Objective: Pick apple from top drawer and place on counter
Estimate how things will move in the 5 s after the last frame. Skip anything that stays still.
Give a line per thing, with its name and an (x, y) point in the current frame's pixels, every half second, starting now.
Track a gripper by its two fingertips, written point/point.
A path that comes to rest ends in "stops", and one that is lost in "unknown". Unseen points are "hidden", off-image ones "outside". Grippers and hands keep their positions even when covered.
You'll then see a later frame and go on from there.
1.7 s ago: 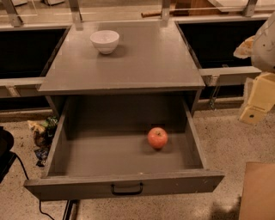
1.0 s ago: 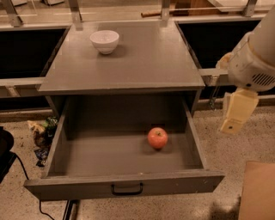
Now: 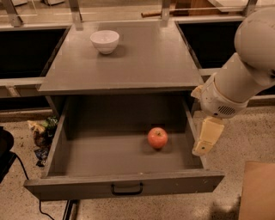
robot gripper: (196, 153)/(192, 94) (180, 158)/(175, 103) (170, 159)/(166, 108) (162, 159)/(160, 112) (159, 159)/(158, 114) (157, 157)/(157, 115) (156, 157)/(156, 115) (156, 159)/(156, 117) (153, 156)/(154, 123) (152, 152)/(153, 128) (156, 145)/(155, 123)

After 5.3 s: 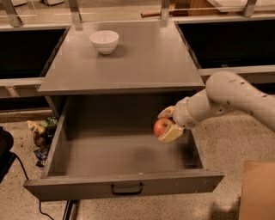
red apple: (164, 128) (170, 120) (171, 115) (170, 102) (169, 92) (166, 77) (164, 62) (162, 52) (161, 53) (161, 56) (160, 57)
robot gripper: (160, 139)/(159, 117) (166, 131)/(163, 108) (166, 126)/(163, 103) (166, 114)/(162, 90) (165, 105)/(162, 81) (162, 89)/(160, 66) (159, 73)/(159, 50) (157, 63)/(158, 40) (156, 63)/(158, 42) (156, 64)/(158, 45) (156, 66)/(159, 45)

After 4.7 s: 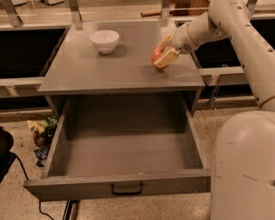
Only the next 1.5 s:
robot gripper: (156, 65)/(158, 46) (157, 67)/(159, 45) (157, 69)/(161, 44) (158, 70)/(162, 44)

